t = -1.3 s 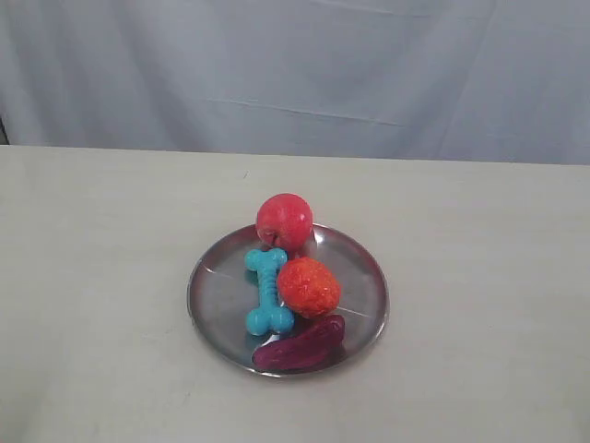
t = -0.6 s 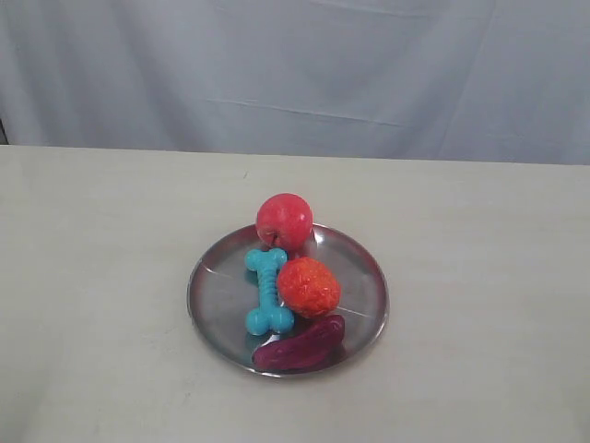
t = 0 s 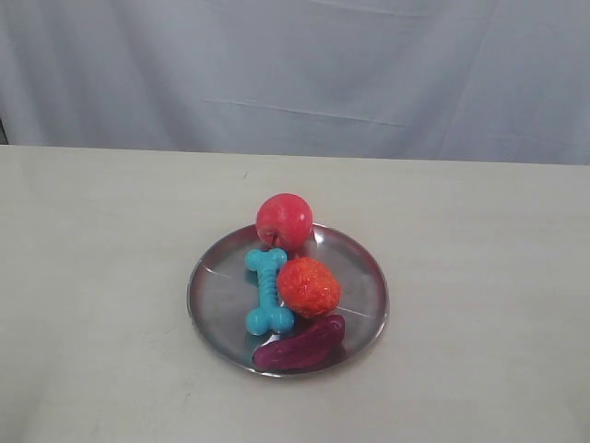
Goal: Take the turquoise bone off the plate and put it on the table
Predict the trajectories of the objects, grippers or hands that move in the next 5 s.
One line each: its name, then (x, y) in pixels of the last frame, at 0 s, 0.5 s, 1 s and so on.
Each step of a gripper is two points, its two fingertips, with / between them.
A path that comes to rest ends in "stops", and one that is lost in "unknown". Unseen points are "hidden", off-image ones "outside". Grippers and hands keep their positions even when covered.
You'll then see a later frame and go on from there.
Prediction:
robot's right gripper: outside outside outside outside (476, 229)/(476, 229) (237, 266)/(238, 266) (245, 296)/(245, 296) (262, 291)/(262, 291) (244, 297)/(279, 285) (242, 293)/(278, 281) (246, 304)/(281, 292)

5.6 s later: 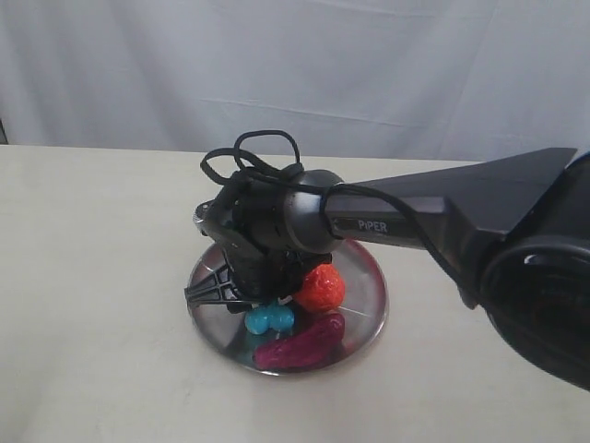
turquoise toy bone: (268, 292) (269, 291) (269, 281) (270, 253) (305, 208) (360, 157) (451, 236) (439, 272) (431, 294) (426, 308) (425, 309)
robot's right gripper: (249, 305)/(283, 293) (255, 302)/(278, 293) (254, 297)/(278, 289) (253, 263)/(278, 256) (266, 226)/(293, 219) (344, 165)/(375, 159) (439, 243)/(469, 242) (423, 275)/(450, 276) (419, 307)/(445, 306) (416, 315)/(441, 314) (416, 315)/(441, 314)

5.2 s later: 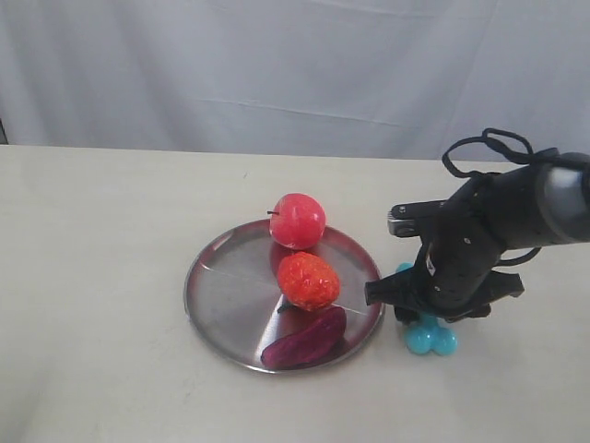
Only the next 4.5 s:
robot's right gripper: (407, 316)/(452, 314) (438, 272)/(497, 270) (506, 292)/(588, 279) outside outside outside outside outside stops

